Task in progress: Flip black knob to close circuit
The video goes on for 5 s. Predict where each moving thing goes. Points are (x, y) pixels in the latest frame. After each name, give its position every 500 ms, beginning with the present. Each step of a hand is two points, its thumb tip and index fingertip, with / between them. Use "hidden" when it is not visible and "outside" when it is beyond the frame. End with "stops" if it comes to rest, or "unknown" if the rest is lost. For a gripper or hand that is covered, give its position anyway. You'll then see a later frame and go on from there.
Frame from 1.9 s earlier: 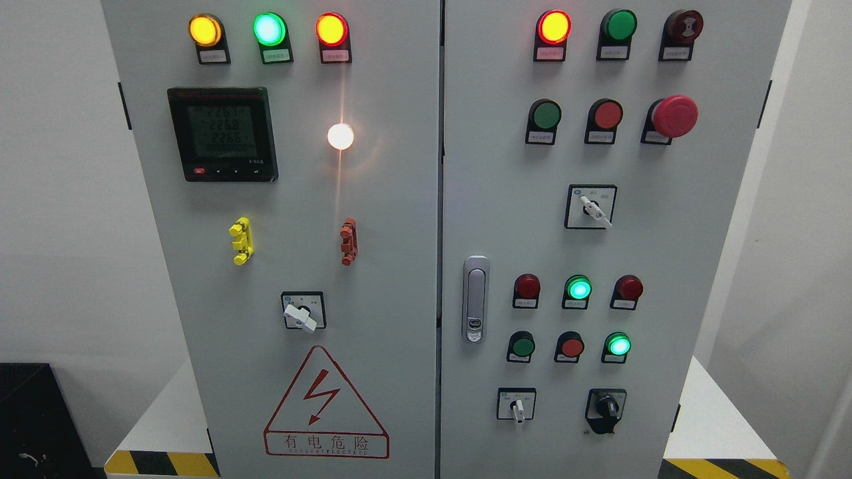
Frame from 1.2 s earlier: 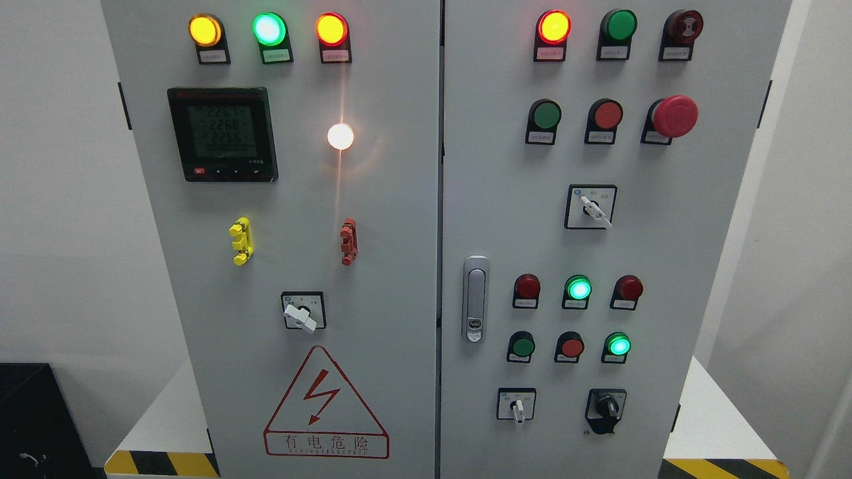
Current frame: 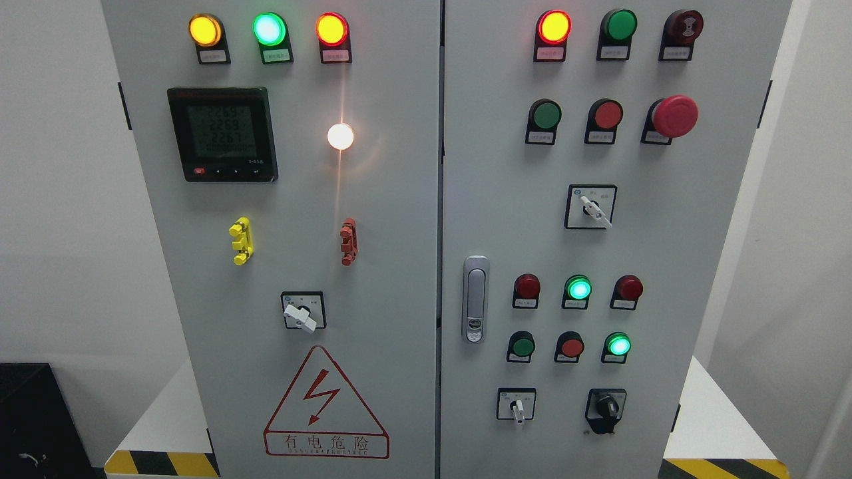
grey robot hand: outside outside outside outside outside outside outside (583, 476)/(638, 475) (585, 461)/(637, 472) (586, 443)/(635, 470) (587, 430)/(635, 459)

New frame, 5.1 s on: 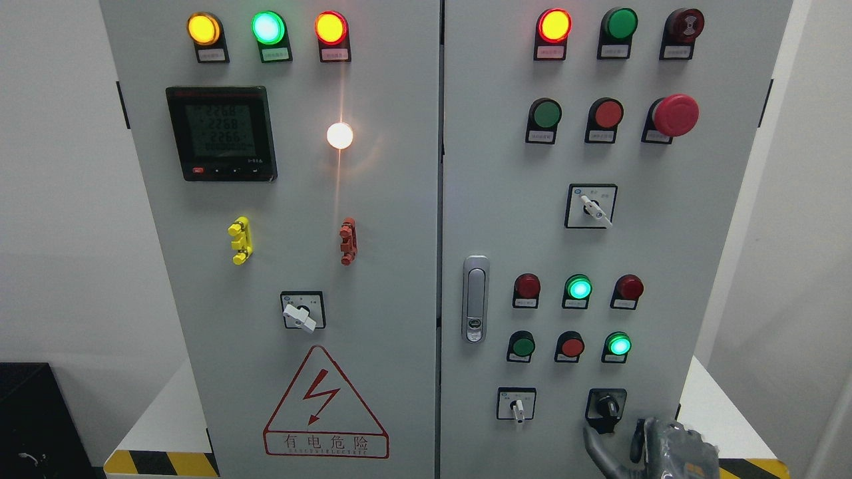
grey robot hand: (587, 427)/(635, 456) (593, 426)/(640, 455) (598, 426)/(646, 454) (602, 426)/(652, 454) (610, 428)/(658, 452) (614, 428)/(661, 451) (615, 428)/(662, 451) (611, 429)/(658, 453) (602, 431)/(648, 457) outside outside

